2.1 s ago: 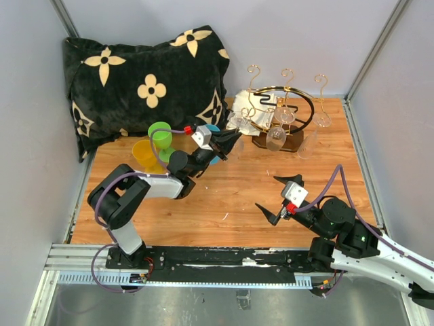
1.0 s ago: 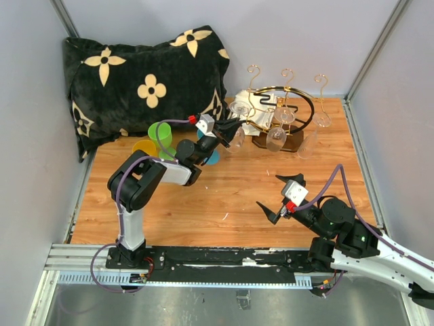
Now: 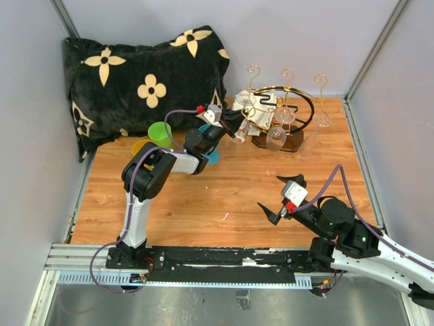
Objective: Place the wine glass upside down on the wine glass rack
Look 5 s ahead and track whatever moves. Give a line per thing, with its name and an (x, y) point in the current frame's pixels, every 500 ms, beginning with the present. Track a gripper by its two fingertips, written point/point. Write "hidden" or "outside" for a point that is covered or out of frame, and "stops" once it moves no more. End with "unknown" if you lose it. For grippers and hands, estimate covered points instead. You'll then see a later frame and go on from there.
clear wine glass: (241, 122) (246, 120) (247, 124) (244, 131) (243, 131) (242, 130) (241, 128) stops
robot's left gripper: (245, 111)/(246, 112) (251, 109)/(252, 110) (254, 116)/(254, 117) (252, 121)/(252, 122) (249, 123)/(250, 124) (247, 119)/(248, 120) (243, 115)/(244, 116) (243, 114)/(244, 114) (244, 113)/(246, 114) (242, 110)/(247, 115) (236, 108)/(247, 117)

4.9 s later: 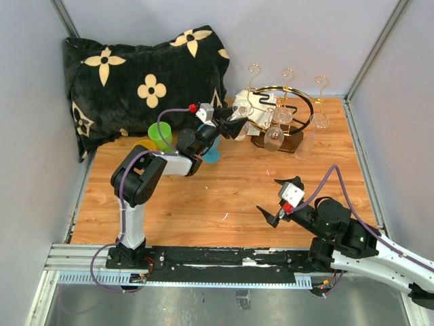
robot's left gripper: (237, 108)/(247, 117) (228, 116)/(242, 129) (211, 115)/(229, 127) (197, 136)/(217, 141) (180, 160)/(203, 160) (174, 159)/(197, 158) (169, 147)/(194, 148) (164, 146)/(190, 148) (159, 153)/(184, 155) stops
robot's right gripper: (257, 205)/(273, 180) (257, 206)/(273, 181) (254, 205)/(271, 181) (251, 198)/(272, 182) (254, 203)/(277, 189) (255, 200)/(278, 186) (278, 178)/(304, 175) (290, 136)/(317, 134) (285, 109)/(303, 109) (285, 97)/(297, 98) (282, 98)/(288, 98)

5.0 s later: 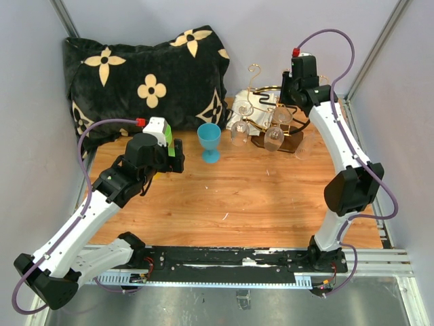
clear wine glass: (241, 128) (241, 126) (247, 132) (254, 142) (261, 152) (264, 156) (261, 150) (259, 147) stops
clear wine glass: (277, 132) (277, 132) (285, 134) (290, 139) (295, 145) (297, 146) (295, 140) stops
clear champagne flute: (310, 139) (310, 139) (316, 137) (320, 138) (324, 140) (326, 139) (325, 135) (323, 132) stops
robot's right gripper: (282, 98)/(288, 98) (283, 99)/(286, 100) (286, 100)/(288, 100) (289, 104)/(291, 104) (291, 111)/(292, 111) (291, 111)/(292, 111) (288, 106)/(290, 106) (285, 101)/(297, 98) (274, 91)/(300, 93) (266, 89)/(289, 103) (266, 93)/(285, 105)

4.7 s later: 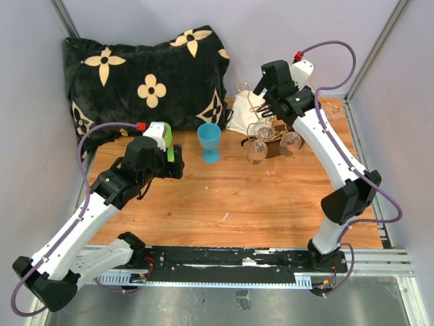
clear wine glass: (258, 146) (260, 148) (261, 149) (266, 150) (275, 152) (295, 154) (313, 152) (319, 149) (322, 144) (323, 133) (322, 122)
gold wire glass rack: (278, 123) (278, 123) (278, 123) (278, 123) (279, 123) (280, 125) (280, 128) (278, 131) (278, 133) (275, 133) (273, 132)
clear wine glass: (293, 137) (294, 139) (295, 140) (297, 139) (304, 134) (311, 129) (314, 125) (315, 120) (309, 115) (300, 109) (290, 105)
clear champagne flute: (323, 132) (323, 132) (323, 132) (323, 127) (325, 120) (323, 110) (316, 102) (306, 97) (290, 93) (274, 91) (261, 92)
robot's right gripper: (264, 89)/(286, 103) (267, 93)/(285, 105) (270, 95)/(284, 104) (272, 98)/(280, 102) (278, 100)/(284, 103) (283, 105)/(290, 107) (288, 110)/(294, 110) (291, 114)/(297, 112) (294, 115)/(298, 113) (292, 116)/(295, 113) (291, 113)/(293, 108)

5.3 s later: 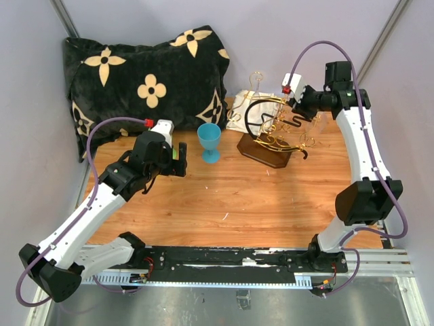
robot's left gripper: (160, 159)/(186, 163) (160, 158)/(186, 162) (157, 153)/(183, 156) (151, 154)/(177, 153) (147, 157)/(174, 155) (148, 161)/(174, 159) (139, 151)/(166, 147) (127, 161)/(153, 154) (131, 171)/(157, 164) (133, 167)/(158, 160) (134, 164)/(157, 157)
robot's right gripper: (292, 111)/(294, 106) (288, 118)/(294, 102) (300, 107)/(326, 90) (277, 129)/(303, 117) (229, 188)/(250, 167) (217, 211)/(238, 193) (222, 218)/(242, 200) stops

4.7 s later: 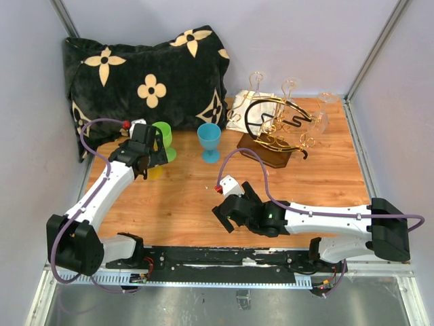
yellow plastic goblet: (147, 157) (147, 157) (148, 157) (150, 157) (156, 160) (184, 172) (198, 178) (210, 182) (215, 182) (215, 182) (216, 185)
robot's left gripper: (135, 165)/(159, 158) (133, 163)/(157, 156) (133, 158)/(157, 152) (135, 155)/(155, 151) (144, 157)/(164, 154) (172, 168)/(191, 169) (186, 176)/(205, 178) (196, 177)/(214, 180) (200, 175)/(217, 179) stops
robot's right gripper: (225, 217)/(245, 200) (226, 215)/(246, 199) (228, 214)/(247, 198) (229, 212)/(249, 195) (230, 208)/(252, 194) (231, 204)/(255, 194) (238, 194)/(260, 194) (233, 190)/(248, 193) (231, 188)/(241, 191) (231, 187)/(235, 188) (233, 186)/(233, 186)

